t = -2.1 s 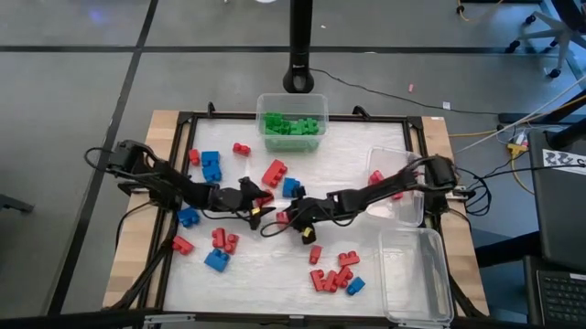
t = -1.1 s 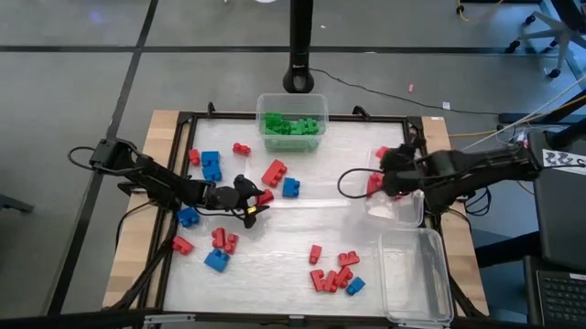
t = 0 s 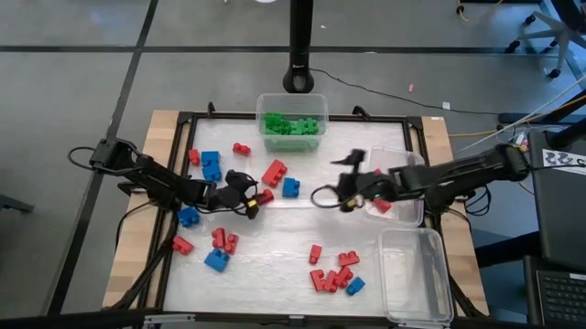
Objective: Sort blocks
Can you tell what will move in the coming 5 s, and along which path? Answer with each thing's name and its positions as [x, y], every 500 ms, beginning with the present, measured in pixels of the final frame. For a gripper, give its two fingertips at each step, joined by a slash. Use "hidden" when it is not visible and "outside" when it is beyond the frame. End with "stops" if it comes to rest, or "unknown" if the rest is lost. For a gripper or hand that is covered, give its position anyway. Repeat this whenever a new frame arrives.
small red block: [264, 197] [264, 206] [266, 208] [267, 208] [268, 208] hidden hidden hidden hidden hidden hidden
robot's left gripper: [259, 183]/[266, 194] [258, 189]/[264, 201] [266, 200]/[270, 213] [245, 191]/[251, 202] [257, 197]/[262, 209] [256, 198]/[261, 209] [256, 199]/[262, 211] [257, 199]/[262, 211] [258, 197]/[263, 209] [267, 181]/[274, 190] [262, 167]/[271, 176]
robot's right gripper: [326, 185]/[330, 164] [293, 209]/[292, 190] [277, 221]/[277, 201] [266, 218]/[268, 199] [265, 219]/[266, 203] [270, 216]/[270, 206] [298, 201]/[298, 190] [368, 165]/[372, 155] [385, 177]/[393, 162] [361, 170]/[370, 150] [331, 181]/[335, 162]

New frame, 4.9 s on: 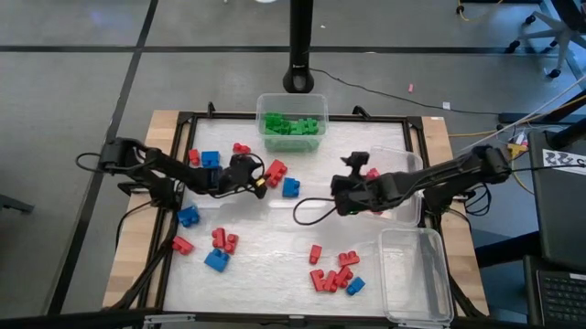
large red block: [274, 173] [273, 184] [267, 206] [265, 221] [263, 225] stops
robot's left gripper: [263, 166]/[271, 175] [266, 181]/[272, 191] [256, 207]/[260, 219] [259, 216]/[260, 230] [259, 218]/[259, 232] [259, 217]/[260, 231] [255, 213]/[257, 227] [255, 210]/[258, 223] stops
robot's right gripper: [336, 178]/[341, 159] [314, 192]/[316, 172] [281, 222]/[277, 203] [273, 233]/[265, 215] [269, 232]/[261, 214] [269, 231]/[261, 213] [277, 238]/[268, 220] [271, 239]/[265, 218] [271, 236]/[268, 215] [272, 231]/[268, 210] [268, 234]/[267, 214]

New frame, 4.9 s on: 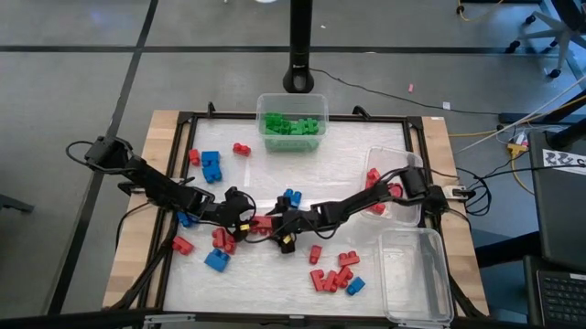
large red block: [261, 225] [261, 225] [267, 219] [296, 195] [362, 163] hidden hidden [389, 175] stops
robot's right gripper: [267, 235]/[266, 215] [267, 232]/[266, 215] [271, 228]/[269, 212] [297, 208]/[295, 191] [366, 170]/[372, 153] [384, 176]/[393, 161] [396, 188]/[405, 170] [365, 199]/[371, 177] [322, 241]/[313, 219] [322, 253]/[310, 237] [315, 261]/[302, 246]

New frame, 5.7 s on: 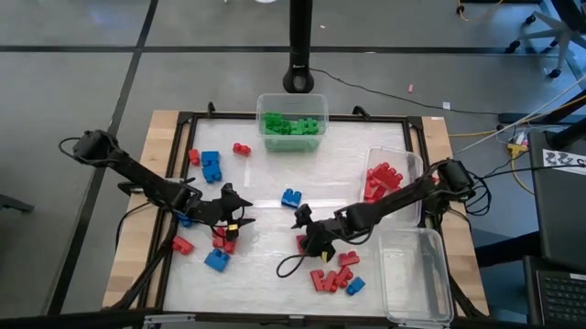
small red block: [303, 244] [302, 242] [301, 240] hidden hidden hidden hidden [342, 202] [376, 169] hidden hidden
robot's right gripper: [302, 245]/[292, 229] [302, 254]/[295, 236] [301, 250]/[296, 232] [303, 246]/[298, 228] [342, 235]/[333, 218] [339, 234]/[329, 220] [337, 228]/[333, 222] [340, 201]/[337, 193] [381, 171]/[383, 162] [388, 186]/[391, 176] [381, 189]/[387, 171]

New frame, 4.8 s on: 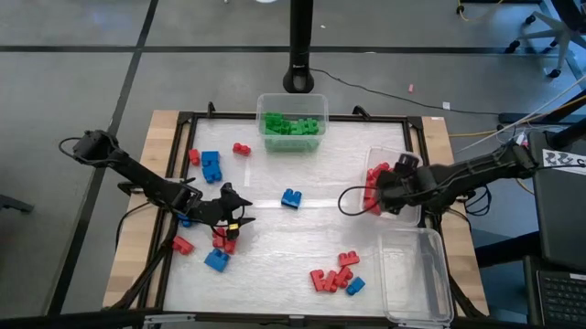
small red block: hidden [390, 209] hidden [384, 197] [384, 197] [384, 197] [384, 197] [384, 197] hidden hidden hidden
small red block: [349, 259] [349, 259] [349, 259] [349, 259] [347, 259] hidden hidden [340, 216] [362, 199] [380, 186] hidden
robot's right gripper: [386, 187]/[392, 173] [353, 193]/[356, 173] [326, 240]/[318, 221] [350, 265]/[341, 247] [352, 264]/[344, 246] [342, 242]/[338, 231] [339, 236]/[336, 227] [346, 214]/[342, 204] [376, 188]/[378, 177] [381, 192]/[384, 176] [344, 216]/[342, 190]

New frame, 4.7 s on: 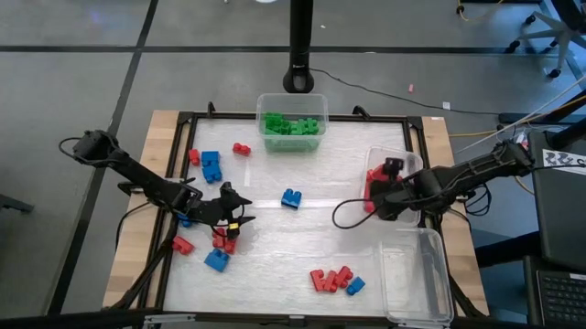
small red block: [318, 280] [318, 280] [316, 276] [308, 261] [301, 246] [299, 239] [299, 239] [299, 239] [298, 239] [297, 240] [293, 240]
small red block: [331, 281] [331, 281] [329, 278] [322, 265] [315, 252] [315, 243] [316, 243] [316, 242] [315, 239] stops
small red block: [343, 277] [343, 277] [342, 274] [337, 264] [331, 254] hidden hidden hidden hidden hidden hidden
robot's right gripper: [375, 197]/[377, 175] [330, 236]/[322, 211] [337, 272]/[324, 249] [343, 279]/[328, 259] [330, 258]/[317, 238] [328, 253]/[316, 231] [335, 255]/[326, 233] [331, 246]/[326, 234] [330, 242]/[328, 236] [330, 245]/[328, 241] [333, 254]/[324, 235]

